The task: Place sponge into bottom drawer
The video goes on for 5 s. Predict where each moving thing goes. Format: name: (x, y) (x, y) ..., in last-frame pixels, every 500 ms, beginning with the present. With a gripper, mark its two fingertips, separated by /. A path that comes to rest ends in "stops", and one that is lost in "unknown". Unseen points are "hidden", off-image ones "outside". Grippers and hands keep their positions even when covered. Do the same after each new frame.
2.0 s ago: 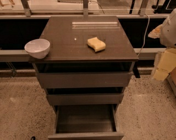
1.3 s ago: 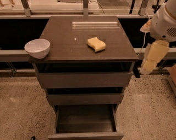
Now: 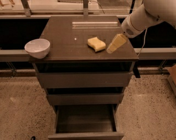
yellow sponge: (97, 44) (97, 44) (97, 44) (97, 44) (97, 44) (96, 44) (95, 45) (96, 42) (97, 40) (100, 50) (104, 61)
robot gripper: (109, 52)/(108, 49) (105, 50)/(105, 47) (94, 46)/(94, 43) (87, 43)/(88, 41) (83, 43)/(84, 41) (83, 44)/(84, 42) (87, 44)/(89, 41) (89, 42)/(90, 39) (91, 40)/(92, 37) (94, 50)/(95, 46) (96, 61)/(97, 55)

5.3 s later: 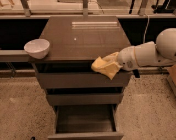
yellow sponge: (106, 68) (103, 71) (96, 86) (94, 92) (92, 98) (89, 103) (89, 108) (91, 110) (90, 111) (89, 113) (89, 114)
robot gripper: (98, 68)/(99, 62) (95, 72)/(97, 65) (89, 89)/(91, 80) (89, 95)/(90, 86) (88, 101)/(88, 91) (86, 107)/(86, 97) (87, 112)/(86, 102) (89, 114)/(87, 104) (88, 115)/(87, 106) (87, 117)/(87, 108) (86, 118)/(86, 109)

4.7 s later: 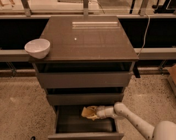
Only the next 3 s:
yellow sponge: (89, 113) (88, 114) (88, 115) (88, 117) (88, 118) (88, 119) (88, 119)
robot gripper: (87, 118)/(87, 108) (86, 119)/(86, 109) (86, 119)/(86, 110) (86, 121)/(86, 112) (86, 122)/(86, 113) (86, 123)/(86, 113) (86, 124)/(86, 114)

